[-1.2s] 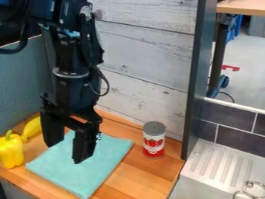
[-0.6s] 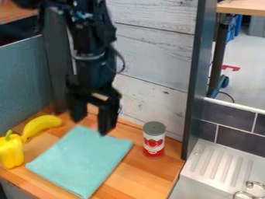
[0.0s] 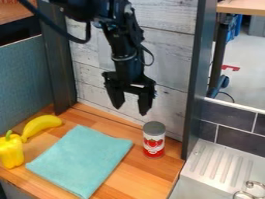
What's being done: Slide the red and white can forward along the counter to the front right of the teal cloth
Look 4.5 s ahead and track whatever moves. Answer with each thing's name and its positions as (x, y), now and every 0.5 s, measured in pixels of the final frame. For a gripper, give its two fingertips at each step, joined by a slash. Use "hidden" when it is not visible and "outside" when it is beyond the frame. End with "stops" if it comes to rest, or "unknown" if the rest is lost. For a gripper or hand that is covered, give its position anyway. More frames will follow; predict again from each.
red and white can: (154, 140) (154, 140) (154, 140) (148, 146) (137, 157) (127, 168) (118, 179) (113, 186) stops
black robot gripper: (118, 108)/(143, 115) (128, 112)/(153, 116) (133, 115)/(158, 118) (131, 127)/(156, 130) (124, 144)/(150, 150) (116, 160)/(144, 169) (105, 172)/(135, 181) (104, 169)/(135, 176) (98, 144)/(126, 153) (72, 115)/(93, 129)

